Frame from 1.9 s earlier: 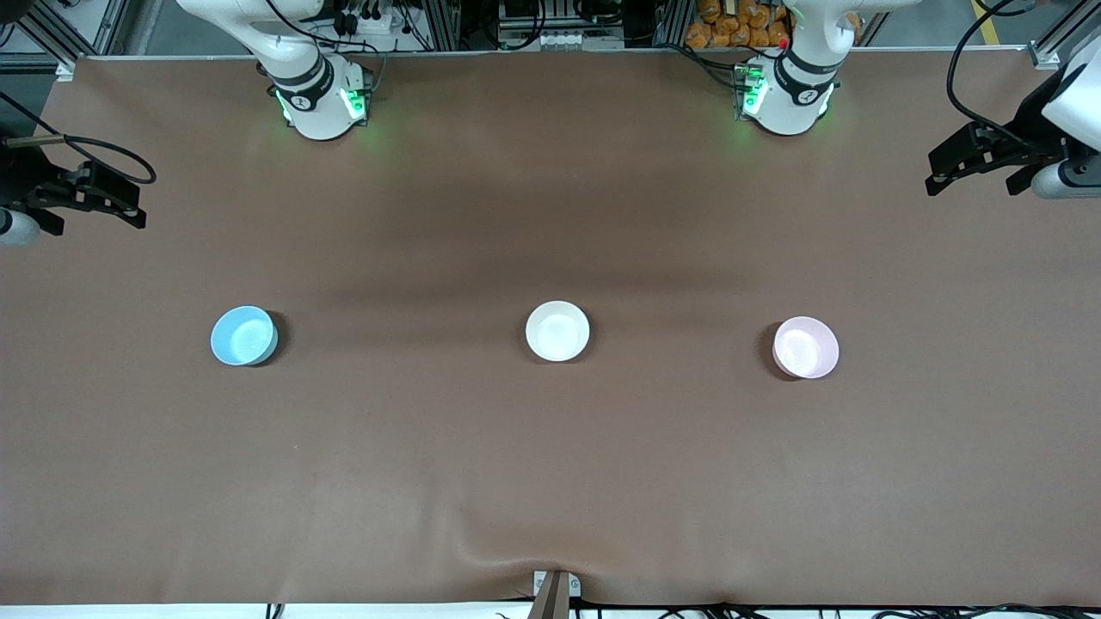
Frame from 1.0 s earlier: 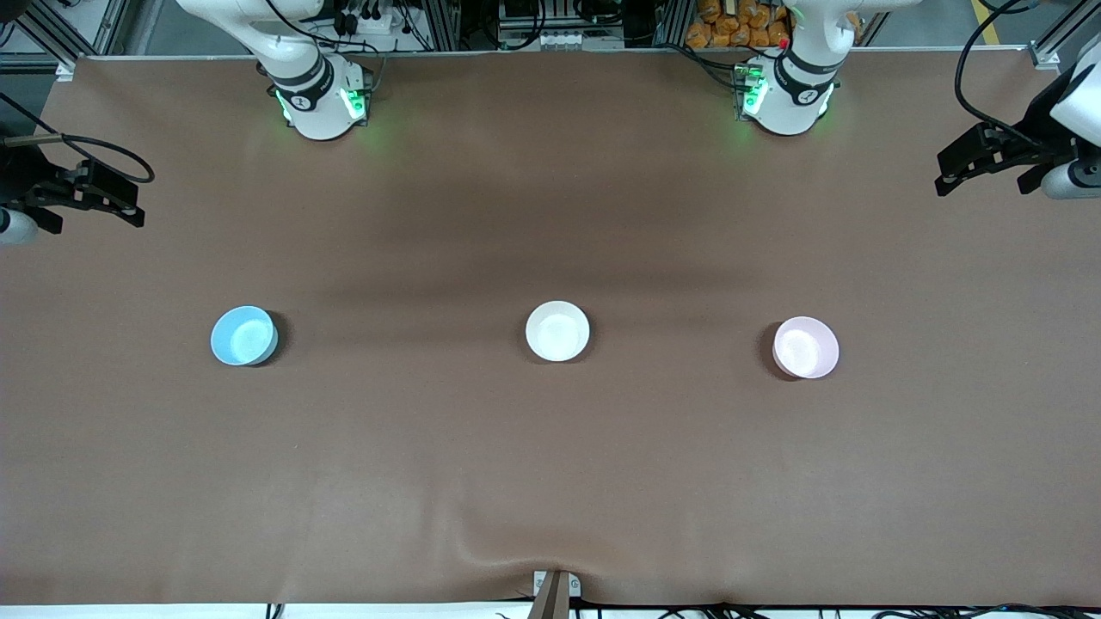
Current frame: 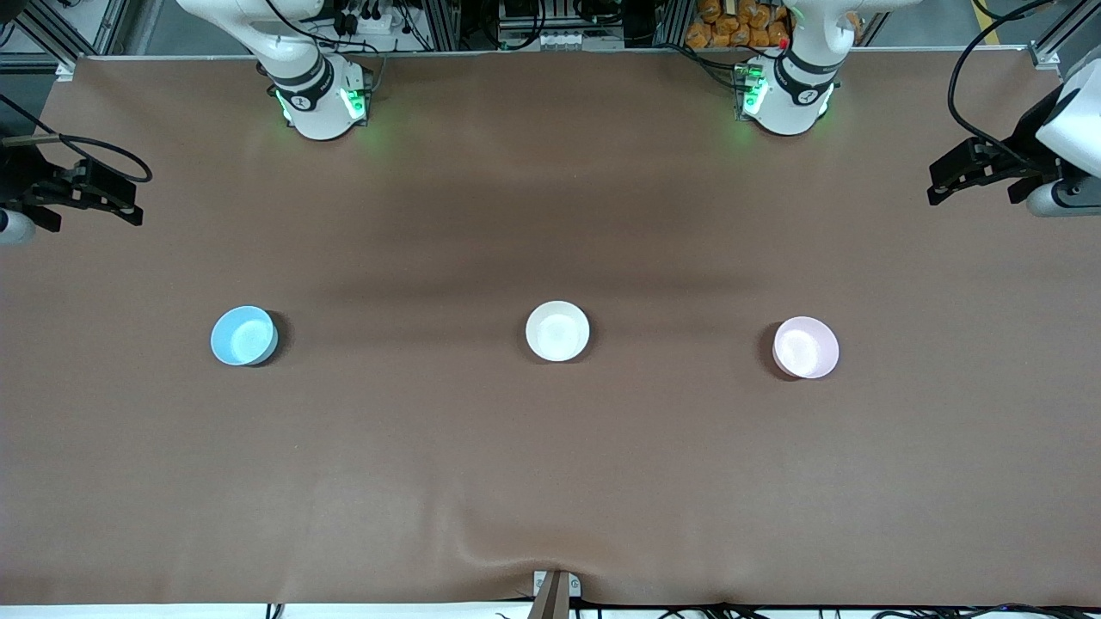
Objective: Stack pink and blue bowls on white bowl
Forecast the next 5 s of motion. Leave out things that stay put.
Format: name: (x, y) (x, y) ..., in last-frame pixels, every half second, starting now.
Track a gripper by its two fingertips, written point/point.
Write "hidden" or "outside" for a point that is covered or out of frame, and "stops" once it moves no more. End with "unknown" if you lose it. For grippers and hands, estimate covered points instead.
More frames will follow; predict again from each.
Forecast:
robot's left gripper: (934, 199)/(1007, 196) (925, 217)/(995, 213) (909, 237)/(976, 234) (898, 264)/(960, 260) (877, 293)/(934, 289) (860, 321)/(912, 317) (838, 340)/(880, 337) (830, 344)/(859, 341) (832, 345)/(850, 343) (836, 348)/(838, 348) (817, 356)/(818, 356)
robot's right gripper: (63, 224)/(138, 218) (66, 224)/(140, 218) (66, 224)/(141, 217) (67, 224)/(141, 218) (66, 224)/(140, 218) (66, 224)/(140, 218) (71, 224)/(145, 218) (75, 237)/(149, 230) (66, 238)/(140, 232) (61, 233)/(134, 229) (56, 242)/(128, 239)

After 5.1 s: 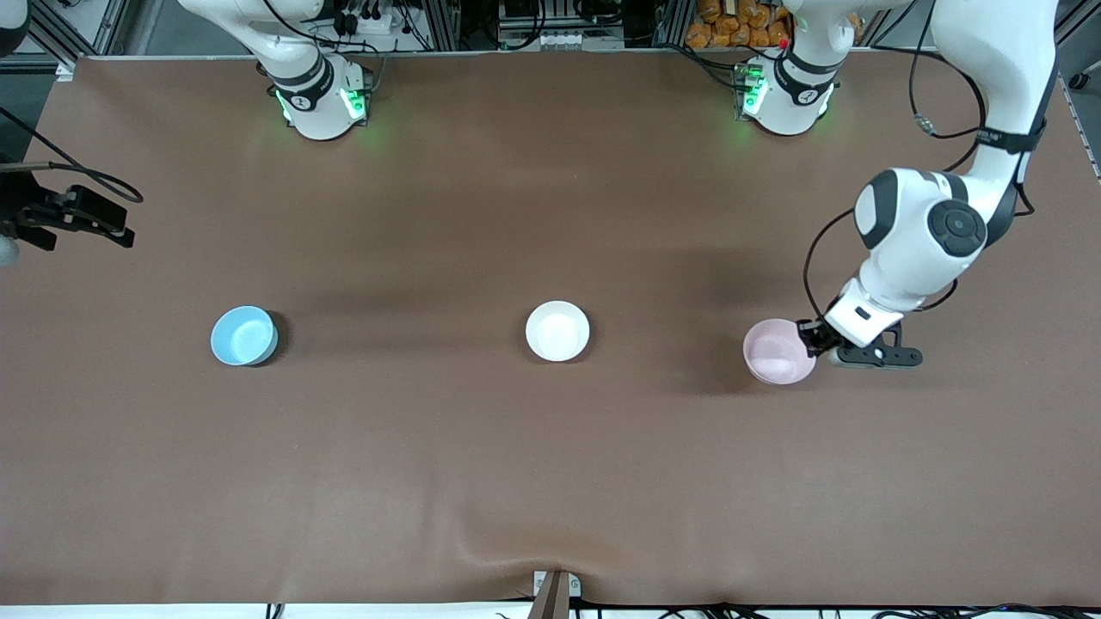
pink bowl: (779, 351) (703, 322) (639, 307) (607, 305) (586, 308) (564, 311) (560, 317) (558, 325) stops
robot's left gripper: (810, 353)/(811, 353) (734, 323)/(736, 323) (667, 306)/(669, 306) (631, 305)/(632, 305) (607, 304)/(609, 304) (593, 313)/(594, 313) (588, 320)/(589, 320) (582, 325)/(588, 325) (626, 348)/(670, 348) (802, 301)/(868, 292) (897, 252)/(970, 242)
robot's right gripper: (57, 244)/(129, 241) (68, 252)/(138, 249) (70, 235)/(139, 237) (85, 237)/(152, 241) (83, 238)/(150, 242) (81, 240)/(149, 244) (81, 241)/(148, 244) (80, 244)/(148, 248) (75, 250)/(142, 254) (64, 278)/(126, 284) (107, 308)/(158, 316)

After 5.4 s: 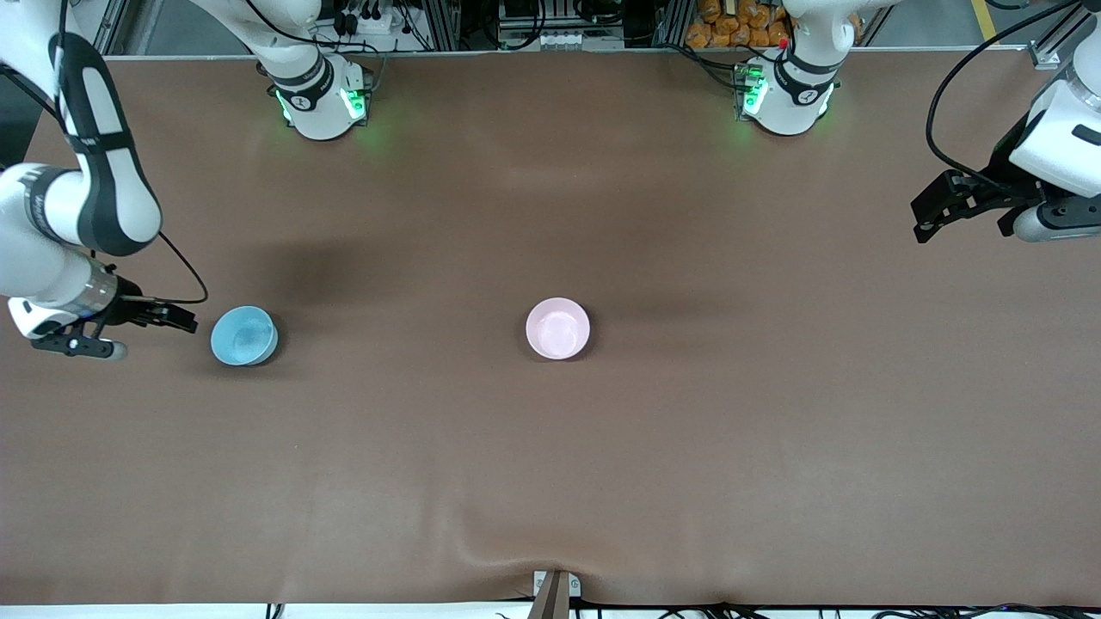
blue bowl: (244, 335) (244, 335) (245, 336) (248, 343) (275, 355) (346, 366) (442, 351) (530, 325) (549, 327) (557, 329) (557, 330)
robot's left gripper: (922, 237)/(999, 230) (943, 230)/(1021, 227) (955, 219)/(1033, 215) (953, 219)/(1031, 215) (955, 220)/(1032, 216) (955, 221)/(1033, 216) (952, 222)/(1030, 218) stops
robot's right gripper: (146, 321)/(190, 327) (186, 338)/(211, 341) (199, 337)/(216, 339) (213, 341)/(220, 341) (236, 347)/(237, 347) (319, 360)/(320, 360) (414, 336)/(415, 337) (504, 315)/(505, 315) (529, 318)/(530, 318) (533, 312)/(534, 313) (514, 319)/(537, 332)

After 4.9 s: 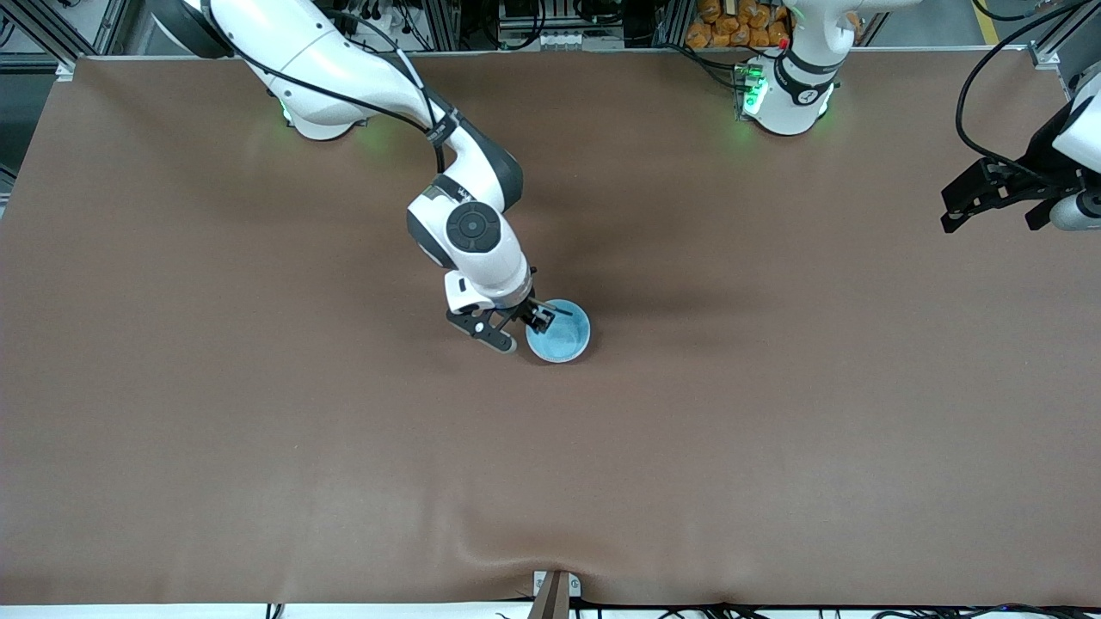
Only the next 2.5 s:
robot's left gripper: (949, 227)/(1026, 223) (948, 227)/(1025, 223) (934, 221)/(1011, 219) (925, 215)/(1001, 213) stops
robot's right gripper: (517, 317)/(536, 327) (430, 360)/(473, 385) (245, 357)/(301, 369) (124, 308)/(190, 310) (101, 260)/(168, 262) (89, 248)/(158, 245)

